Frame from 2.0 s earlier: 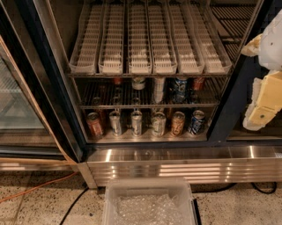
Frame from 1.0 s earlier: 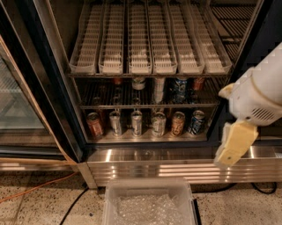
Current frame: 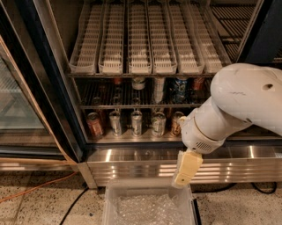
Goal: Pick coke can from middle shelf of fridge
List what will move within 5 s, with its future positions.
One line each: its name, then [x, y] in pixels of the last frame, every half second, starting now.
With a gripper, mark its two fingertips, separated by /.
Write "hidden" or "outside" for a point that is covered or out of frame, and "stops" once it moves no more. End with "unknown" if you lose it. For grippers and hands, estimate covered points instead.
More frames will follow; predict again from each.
robot gripper: [176, 185]/[178, 121] [163, 183]/[172, 124] [150, 181]/[166, 126] [137, 175]/[157, 123] [133, 171]/[151, 121] [127, 159]/[149, 112] [121, 147]/[148, 103] [117, 135]/[145, 96] [113, 130]/[142, 94] [109, 128]/[140, 93] [100, 123]/[133, 92]

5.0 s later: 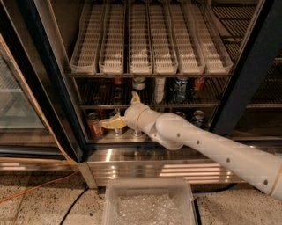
robot gripper: [100, 123]/[133, 92] [92, 115]/[131, 90] [87, 109]/[130, 89] [89, 103]/[134, 89] [90, 102]/[136, 90] [91, 102]/[136, 90] [91, 102]/[136, 90] [89, 101]/[134, 88] [92, 99]/[130, 87] [96, 96]/[125, 87] [96, 96]/[125, 87]

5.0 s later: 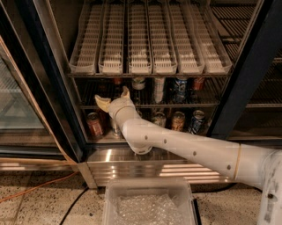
robot gripper: [96, 96]/[125, 87] [96, 93]/[124, 85] [95, 90]/[123, 81] [95, 88]/[123, 79] [96, 87]/[123, 78] [97, 85]/[124, 77] [97, 83]/[125, 75] [99, 80]/[125, 73] [99, 79]/[125, 71] [99, 77]/[125, 70] [99, 76]/[126, 69]

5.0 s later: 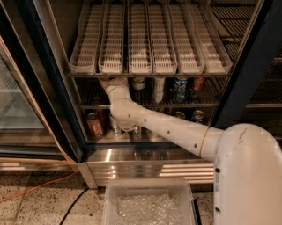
robot gripper: [99, 76]/[126, 69] [99, 74]/[126, 69] [100, 73]/[126, 68] [102, 72]/[128, 67] [104, 70]/[129, 67] [106, 69]/[129, 66] [110, 68]/[126, 66] [111, 68]/[124, 66] [111, 68]/[124, 66] [110, 68]/[124, 66] [109, 69]/[123, 67]

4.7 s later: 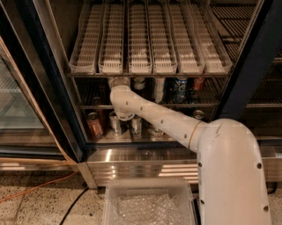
red coke can: hidden hidden hidden hidden hidden [115, 80] [113, 82] [110, 85] [109, 89] [110, 94] [120, 100]
robot gripper: [110, 68]/[124, 66] [108, 70]/[122, 67] [106, 72]/[121, 68] [105, 74]/[120, 69] [105, 77]/[120, 71] [105, 79]/[120, 73] [103, 80]/[118, 74] [99, 83]/[116, 77] [97, 89]/[115, 81] [98, 92]/[117, 85] [108, 99]/[127, 91]

